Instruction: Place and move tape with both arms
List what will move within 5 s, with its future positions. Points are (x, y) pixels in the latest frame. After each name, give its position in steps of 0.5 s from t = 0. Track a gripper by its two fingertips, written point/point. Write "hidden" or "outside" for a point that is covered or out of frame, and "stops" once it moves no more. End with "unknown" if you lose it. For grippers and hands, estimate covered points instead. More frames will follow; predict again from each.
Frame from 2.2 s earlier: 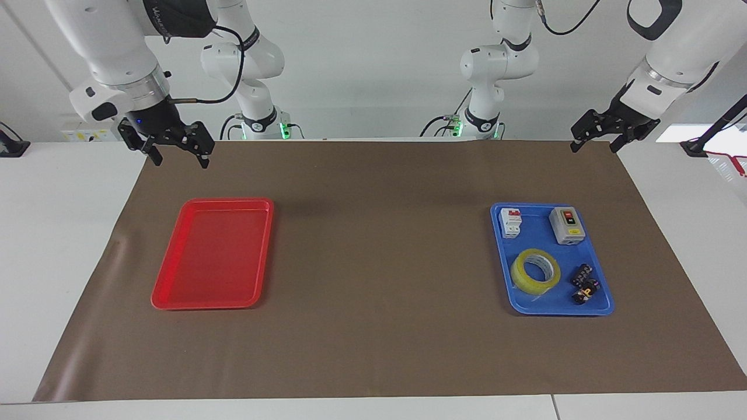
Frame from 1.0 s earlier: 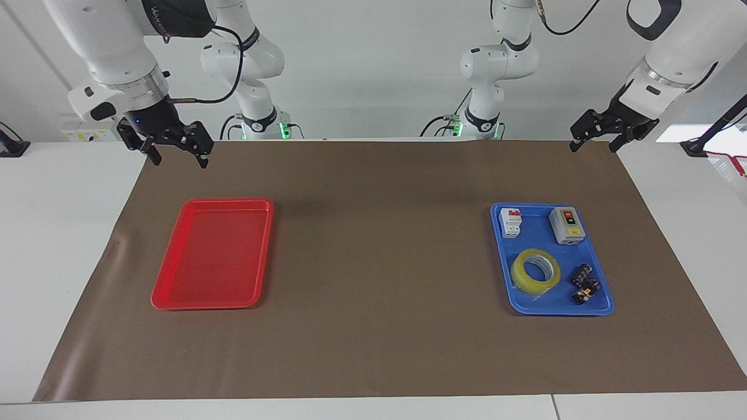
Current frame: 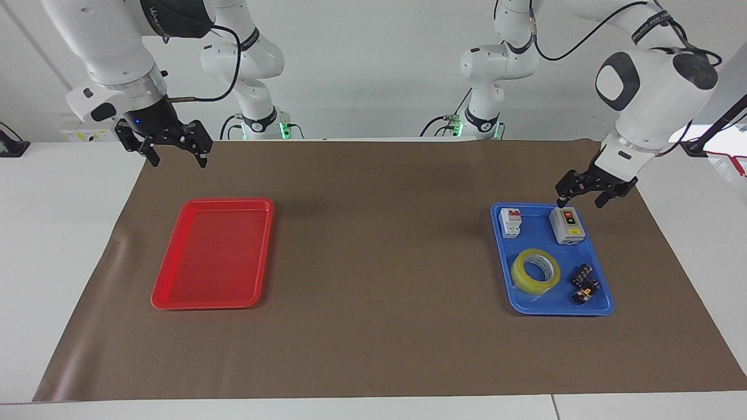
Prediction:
yellow tape roll: (536, 271) (536, 271) (536, 271) (536, 270) (532, 261) (502, 230) (418, 230) (396, 237) (383, 240) stops
robot's left gripper: (564, 206)/(599, 206) (552, 257)/(585, 256) (545, 271)/(575, 269) (545, 272)/(563, 271) (554, 261)/(561, 260) (517, 231)/(524, 231) (433, 229)/(440, 228) (402, 239)/(409, 238) (396, 237)/(402, 236) (384, 235)/(412, 230) (433, 222)/(467, 216)
robot's right gripper: (158, 163)/(202, 164) (157, 163)/(202, 163) (157, 163)/(202, 163) (158, 164)/(203, 164) (158, 164)/(203, 164) (158, 163)/(203, 164) (158, 163)/(203, 164) (158, 163)/(203, 164) (158, 163)/(203, 164) (159, 163)/(203, 164) (200, 183)/(243, 179)

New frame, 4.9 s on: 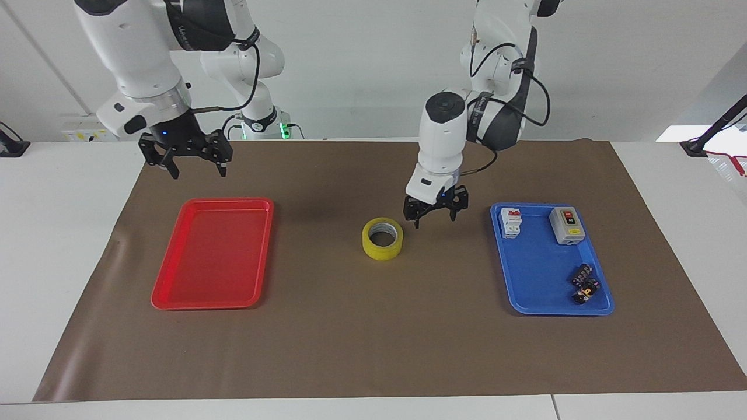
yellow tape roll: (382, 238) (382, 238) (382, 238) (382, 238) (382, 238) (381, 238) (381, 238) (364, 238) (298, 242) (228, 241) (223, 241)
robot's left gripper: (417, 226)/(450, 219) (489, 214)/(525, 209) (556, 190)/(594, 188) (582, 177)/(619, 174) (590, 168)/(626, 164) (588, 167)/(623, 164) stops
robot's right gripper: (177, 175)/(221, 173) (272, 212)/(312, 205) (329, 229)/(363, 221) (349, 244)/(380, 235) (347, 248)/(376, 240) (348, 248)/(377, 241) (362, 247)/(368, 245) (355, 250)/(363, 248) (272, 251)/(281, 249) (200, 252)/(209, 250) (206, 252)/(214, 250)

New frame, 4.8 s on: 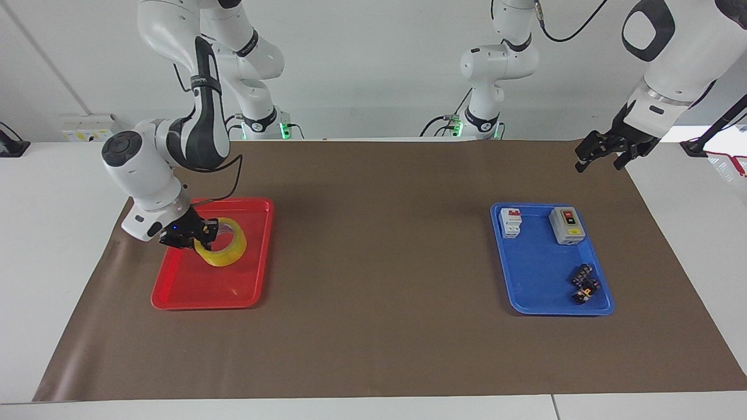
robot's right gripper: (200, 252)/(208, 250) (210, 252)/(218, 249) (207, 252)/(214, 250) (197, 253)/(215, 246) (187, 251)/(223, 244) (193, 223)/(234, 223) (159, 170)/(204, 174) (155, 153)/(199, 155) stops

